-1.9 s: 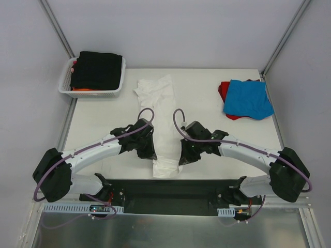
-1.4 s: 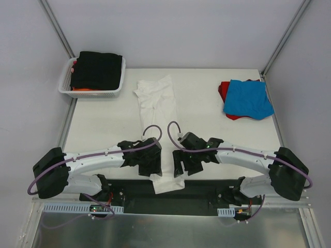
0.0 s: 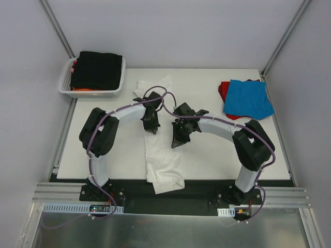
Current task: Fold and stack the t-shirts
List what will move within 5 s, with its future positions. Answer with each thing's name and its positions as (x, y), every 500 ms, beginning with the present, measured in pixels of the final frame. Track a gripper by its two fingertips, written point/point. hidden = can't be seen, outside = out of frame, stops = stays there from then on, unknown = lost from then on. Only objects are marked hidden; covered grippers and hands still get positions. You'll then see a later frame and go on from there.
white t-shirt: (162, 134) (161, 125) (161, 119) (160, 118) (160, 118) (160, 118) (160, 118) (160, 118) (160, 118) (160, 117) (160, 112)
robot's left gripper: (155, 132)/(155, 132) (155, 121)/(156, 121) (150, 114)/(159, 113) (141, 145)/(157, 143) (136, 170)/(152, 167) (141, 169)/(157, 166) (150, 161)/(161, 160) (146, 167)/(157, 166) (154, 168)/(156, 167) (154, 166)/(155, 166) (156, 158)/(158, 158)
robot's right gripper: (172, 147)/(172, 147) (168, 144)/(168, 144) (167, 140)/(177, 141) (181, 157)/(193, 157) (179, 171)/(191, 170) (173, 170)/(185, 169) (171, 167)/(180, 166) (171, 167)/(179, 166) (174, 168)/(176, 168) (175, 168)/(176, 168) (175, 156)/(176, 156)

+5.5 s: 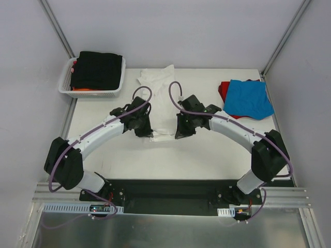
robot's left gripper: (151, 136)/(152, 135) (155, 119)/(156, 119) (157, 108)/(158, 108) (154, 108)/(155, 108) (153, 106)/(154, 106) (151, 105)/(152, 105) (144, 106)/(160, 102) (161, 116)/(163, 115) (161, 117)/(162, 117) (157, 101)/(158, 100) (157, 100)/(158, 100)
robot's right gripper: (176, 137)/(177, 137) (176, 122)/(176, 122) (174, 116)/(174, 116) (173, 113)/(174, 113) (174, 110)/(174, 110) (173, 108)/(174, 108) (176, 113)/(182, 115) (175, 113)/(175, 113) (172, 110)/(172, 110) (170, 108)/(170, 108) (174, 105)/(174, 105)

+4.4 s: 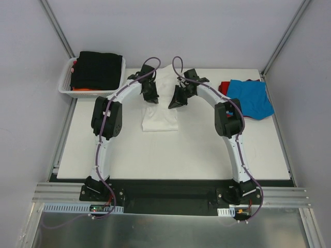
white t-shirt: (160, 99) (161, 98) (161, 99) (161, 102) (162, 111) (160, 124) (160, 132) (160, 135) stops
robot's left gripper: (157, 102)/(159, 102) (157, 100)/(158, 100) (161, 110)/(161, 109) (156, 119)/(157, 119) (155, 130)/(156, 130) (151, 145)/(152, 145) (146, 156)/(147, 156) (146, 161)/(147, 161) (142, 156)/(155, 155) (131, 127)/(150, 123) (128, 114)/(146, 110)
robot's right gripper: (170, 107)/(170, 107) (174, 105)/(174, 105) (171, 113)/(171, 113) (171, 120)/(171, 120) (171, 132)/(171, 132) (170, 149)/(170, 149) (171, 159)/(171, 159) (177, 161)/(177, 161) (175, 157)/(186, 158) (184, 134)/(200, 137) (196, 115)/(210, 115)

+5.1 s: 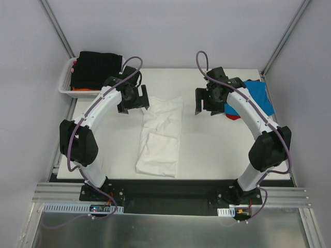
robot's left gripper: (129, 112)/(147, 108) (124, 110)/(140, 104) (135, 95)/(147, 89) (139, 101)/(150, 95) (140, 105)/(151, 98) (144, 105)/(154, 99) (152, 105)/(153, 105) (149, 103)/(155, 100) (145, 99)/(151, 96) (151, 96)/(154, 95) (154, 98)/(154, 98)
robot's right gripper: (197, 113)/(211, 114) (197, 108)/(214, 111) (195, 93)/(208, 98) (188, 98)/(198, 103) (183, 101)/(192, 106) (180, 102)/(188, 107) (177, 106)/(180, 108) (175, 103)/(180, 106) (175, 102)/(180, 105) (176, 103)/(179, 105) (178, 105)/(178, 105)

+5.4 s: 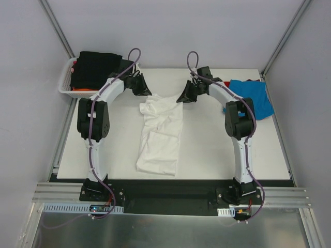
white t-shirt: (160, 135) (160, 141) (160, 147) (160, 149) (160, 149) (160, 150) (159, 152) (159, 153) stops
robot's left gripper: (152, 94)/(152, 94) (152, 106)/(152, 106) (148, 120)/(149, 120) (150, 120)/(151, 120) (151, 125)/(151, 125) (152, 127)/(153, 127) (150, 129)/(150, 129) (149, 133)/(150, 133) (145, 144)/(146, 144) (139, 135)/(142, 134) (146, 133)/(146, 133)
robot's right gripper: (177, 102)/(177, 102) (171, 119)/(171, 119) (173, 125)/(173, 125) (174, 129)/(174, 129) (174, 130)/(174, 130) (175, 127)/(175, 127) (177, 135)/(177, 135) (174, 140)/(181, 142) (179, 146)/(188, 147) (177, 135)/(185, 136) (171, 130)/(171, 130)

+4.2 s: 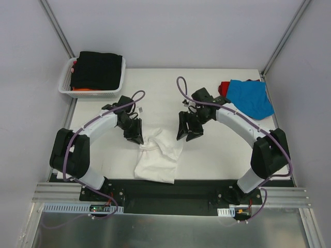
white t-shirt: (158, 156) (158, 156) (158, 156) (158, 156) (158, 156) (159, 154) (165, 141) (169, 130) (160, 124) (157, 123) (157, 123)
robot's left gripper: (141, 143)/(143, 142) (139, 133)/(143, 133) (153, 122)/(153, 122) (150, 147)/(151, 147) (148, 151)/(148, 151) (146, 143)/(146, 143) (147, 142)/(148, 142) (155, 121)/(155, 121) (150, 113)/(152, 112) (141, 107)/(155, 101) (135, 107)/(148, 100)
robot's right gripper: (178, 139)/(186, 140) (173, 129)/(179, 130) (169, 131)/(169, 131) (174, 149)/(174, 149) (175, 152)/(175, 152) (169, 144)/(169, 144) (165, 141)/(165, 141) (172, 117)/(172, 117) (164, 111)/(175, 117) (168, 105)/(176, 111) (177, 100)/(185, 107)

